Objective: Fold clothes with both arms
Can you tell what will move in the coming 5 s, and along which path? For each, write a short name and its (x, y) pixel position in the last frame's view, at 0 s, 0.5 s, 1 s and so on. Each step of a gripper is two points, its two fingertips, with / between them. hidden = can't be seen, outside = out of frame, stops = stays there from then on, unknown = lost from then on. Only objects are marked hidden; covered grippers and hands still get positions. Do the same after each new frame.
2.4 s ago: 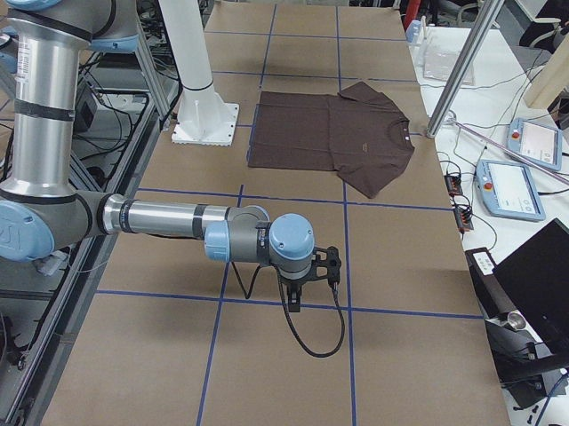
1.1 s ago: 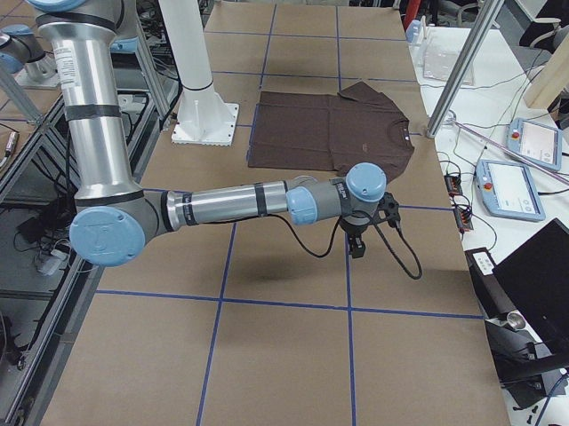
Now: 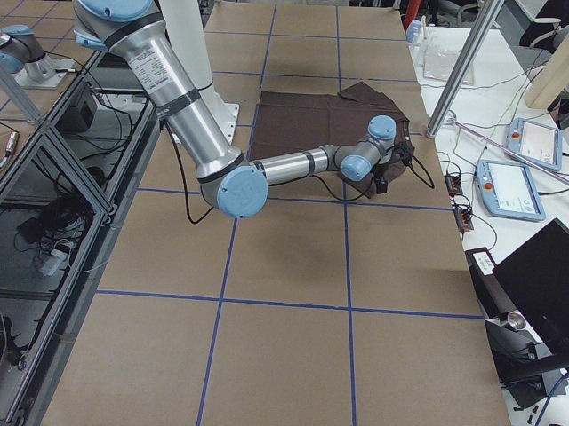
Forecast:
robot's left gripper: outside outside outside outside outside outside outside outside (353, 22)/(349, 28) (353, 31)/(349, 32) (350, 39)/(348, 41)
robot's right gripper: (372, 173)/(378, 192) (367, 179)/(373, 198) (367, 185)/(372, 202) (369, 192)/(370, 195) (372, 178)/(372, 178) (370, 147)/(370, 147) (369, 138)/(370, 138) (370, 131)/(372, 141) (371, 122)/(372, 140) (376, 113)/(375, 132) (368, 116)/(367, 135)

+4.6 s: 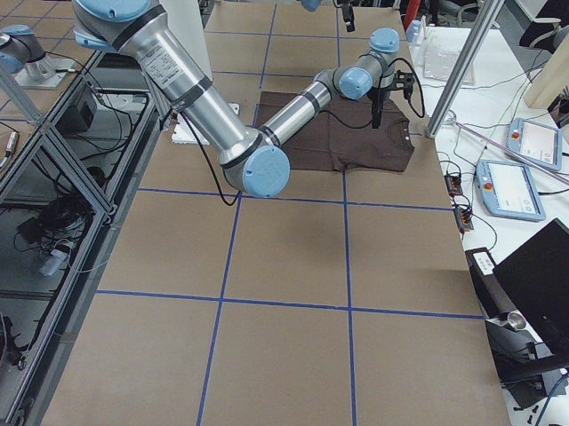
robot's left gripper: (352, 32)/(349, 33) (348, 47)/(346, 49) (350, 64)/(351, 70) (355, 70)/(358, 78) (355, 75)/(358, 84) (358, 78)/(361, 87) (358, 78)/(361, 87) (359, 79)/(361, 86) (360, 81)/(361, 85) (362, 83)/(362, 83) (367, 85)/(368, 85)
robot's right gripper: (375, 109)/(374, 128) (365, 120)/(364, 140) (357, 131)/(356, 152) (352, 133)/(351, 154) stops

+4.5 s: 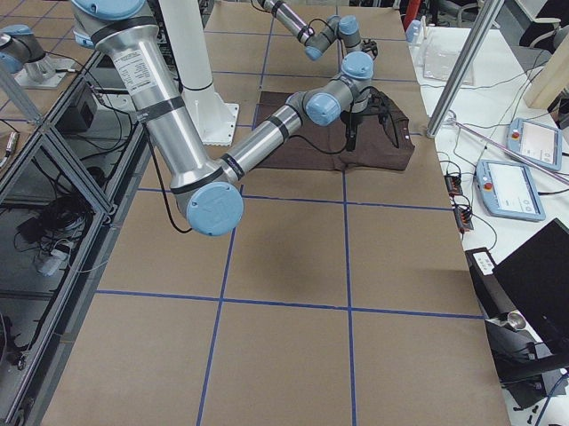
robot's left gripper: (362, 83)/(362, 83) (367, 85)/(368, 85) (369, 104)/(369, 104) (367, 109)/(368, 110) (363, 105)/(367, 111) (345, 92)/(348, 99) (328, 70)/(330, 76) (326, 66)/(327, 72) stops
robot's right gripper: (350, 129)/(349, 150) (349, 130)/(349, 151) (348, 133)/(348, 154) (348, 136)/(347, 157) (346, 139)/(345, 160) (320, 147)/(319, 167) (283, 151)/(280, 169) (256, 151)/(251, 169) (251, 156)/(246, 173) (251, 158)/(246, 174) (249, 163)/(247, 169)

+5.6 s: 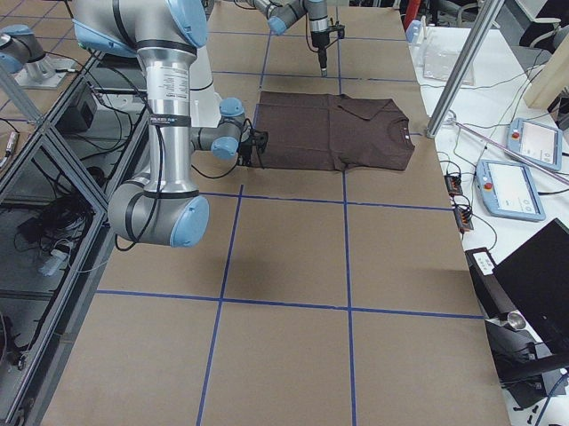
dark brown T-shirt: (330, 132) (330, 132) (330, 132) (330, 132) (330, 132) (330, 132) (330, 132) (330, 132) (330, 132) (323, 132) (312, 131)
robot's left gripper: (323, 70)/(324, 77) (320, 71)/(321, 78) (299, 78)/(302, 85) (272, 76)/(277, 83) (265, 82)/(271, 90) (261, 87)/(267, 95) (261, 88)/(266, 96) (261, 90)/(266, 96) (262, 95)/(262, 95) (261, 93)/(261, 93) (250, 79)/(250, 79)
robot's right gripper: (249, 166)/(249, 166) (250, 163)/(250, 163) (250, 159)/(250, 159) (250, 157)/(250, 157) (250, 155)/(250, 155) (250, 154)/(250, 154) (251, 154)/(251, 155) (253, 154)/(253, 155) (253, 154)/(253, 154) (248, 154)/(248, 154) (227, 145)/(227, 145)

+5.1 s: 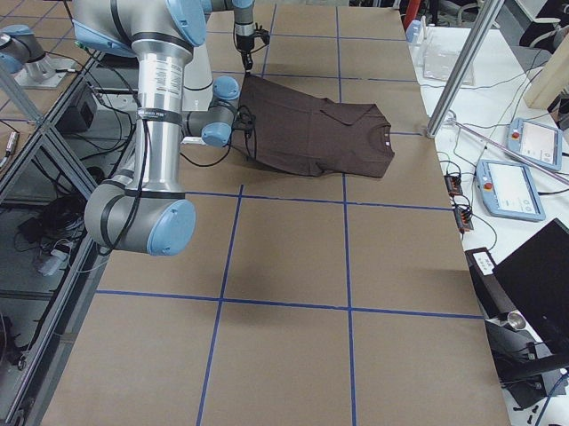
dark brown T-shirt: (310, 131) (300, 128) (300, 127) (310, 128) (321, 130) (324, 130) (327, 130) stops
robot's left gripper: (247, 77)/(247, 77) (227, 69)/(227, 69) (240, 68)/(240, 68) (276, 66)/(276, 66) (314, 74)/(314, 74) (340, 79)/(340, 79) (347, 81)/(347, 81) (349, 83)/(349, 83) (351, 86)/(351, 86) stops
robot's right gripper: (225, 143)/(225, 144) (221, 136)/(221, 136) (244, 132)/(244, 132) (288, 138)/(288, 138) (322, 141)/(322, 141) (341, 151)/(341, 151) (355, 157)/(355, 157) (358, 158)/(358, 158) (359, 160)/(359, 160) (361, 158)/(361, 158) (359, 150)/(353, 164)

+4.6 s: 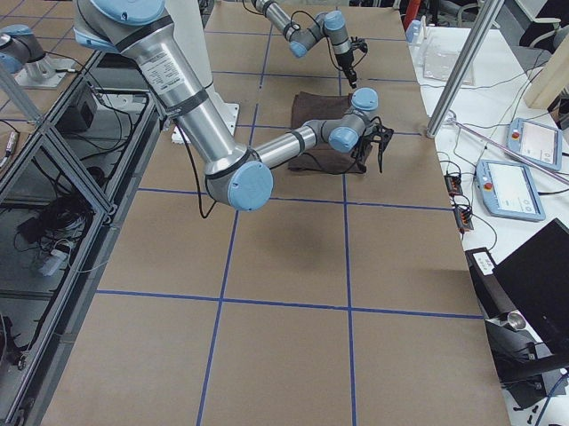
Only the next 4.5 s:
dark brown T-shirt: (330, 133) (330, 133) (330, 133) (330, 133) (329, 133) (329, 133) (324, 135) (312, 138) (296, 142) (281, 146)
robot's left gripper: (352, 87)/(352, 87) (349, 81)/(355, 88) (349, 78)/(355, 85) (349, 78)/(355, 84) (349, 78)/(355, 84) (349, 78)/(355, 84) (349, 78)/(354, 84) (349, 77)/(354, 83) (347, 77)/(353, 83) (327, 81)/(333, 86)
robot's right gripper: (361, 157)/(360, 159) (352, 148)/(345, 165) (309, 156)/(303, 174) (296, 159)/(290, 177) (291, 157)/(286, 174) (288, 164)/(287, 171) (285, 166)/(285, 166) (244, 158)/(244, 158) (207, 144)/(206, 150) (234, 128)/(229, 146)

